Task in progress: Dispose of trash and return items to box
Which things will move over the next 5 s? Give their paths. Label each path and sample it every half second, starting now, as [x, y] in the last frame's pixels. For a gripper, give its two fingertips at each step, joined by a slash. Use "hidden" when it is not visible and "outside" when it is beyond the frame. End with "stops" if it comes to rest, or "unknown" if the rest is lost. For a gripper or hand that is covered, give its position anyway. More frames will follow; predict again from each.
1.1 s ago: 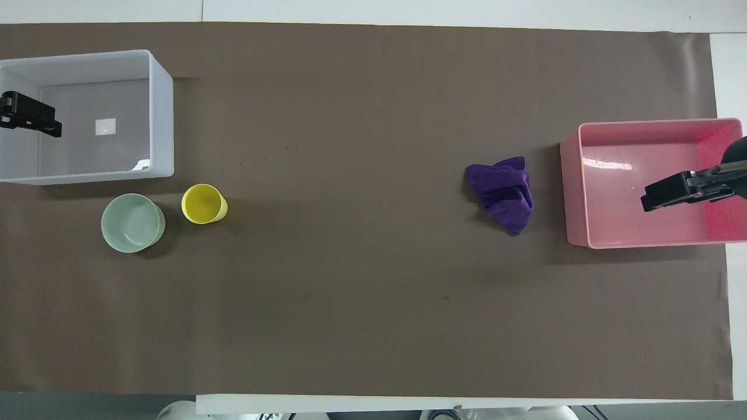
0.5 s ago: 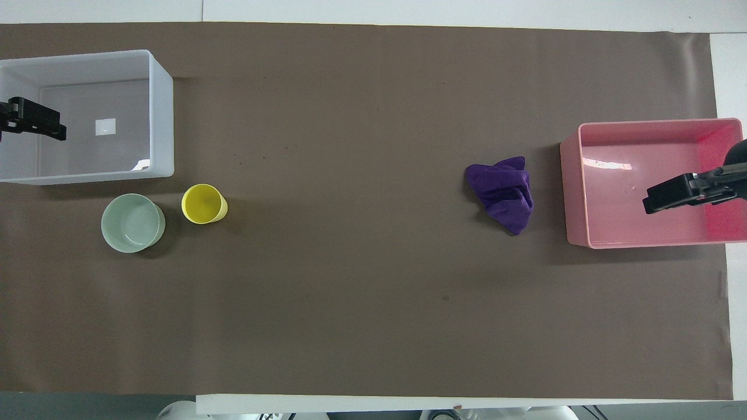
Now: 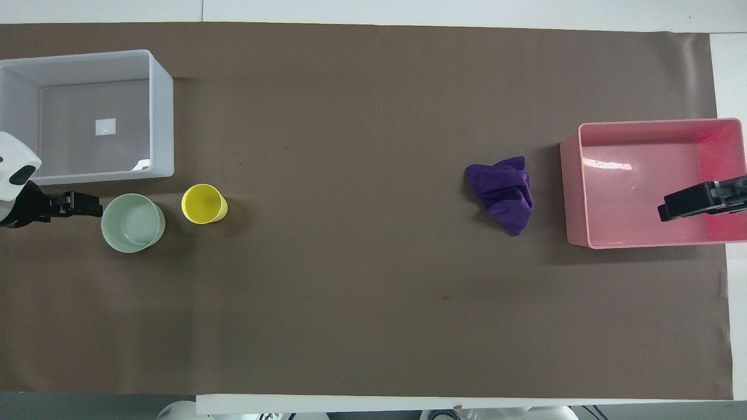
pale green bowl: [133, 223] [133, 223] [135, 213] [124, 206] [79, 172] [70, 112] [105, 112] stops
purple cloth: [503, 192] [503, 192] [503, 192] [501, 193] [504, 193] [527, 187] [593, 169] [643, 186] [633, 201] [613, 203] [613, 203]
robot's left gripper: [96, 209]/[47, 215] [110, 215]/[64, 221] [108, 211]/[98, 213] [93, 209]/[92, 210] [37, 184]/[36, 184] [28, 107]/[27, 107] [76, 120]/[72, 121] [75, 113]/[33, 127] [183, 183]/[135, 198] [192, 199]/[152, 213] [182, 205]/[180, 206]
robot's right gripper: [727, 205]/[664, 212] [612, 161]/[560, 172] [533, 167]/[490, 178] [512, 185]/[474, 196] [506, 191]/[493, 194] [526, 182]/[520, 183] [594, 157]/[587, 158] [670, 174]/[663, 174] [635, 197]/[628, 197] [643, 192]/[614, 192] [640, 160]/[595, 166]

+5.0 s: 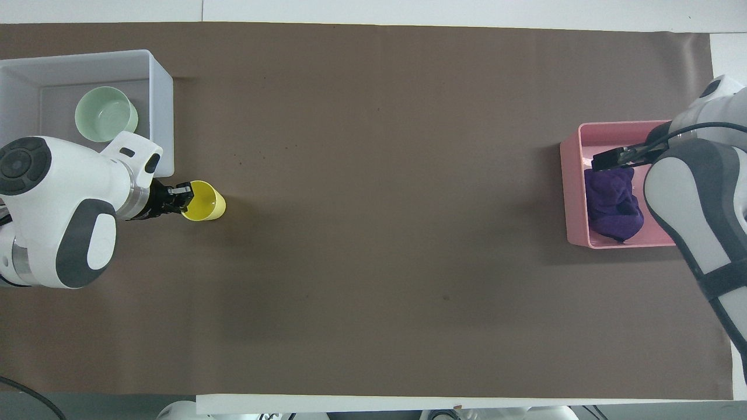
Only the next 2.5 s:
yellow cup: [202, 201] [151, 151] [111, 120] [97, 114] stops
robot's left gripper: [182, 205]/[180, 206] [140, 162]/[139, 163] [41, 111]/[40, 112] [79, 117]/[70, 119] [87, 135]/[37, 141] [27, 171]/outside
robot's right gripper: [639, 159]/[594, 166] [618, 159]/[571, 169] [674, 176]/[618, 188] [699, 206]/[639, 218] stops

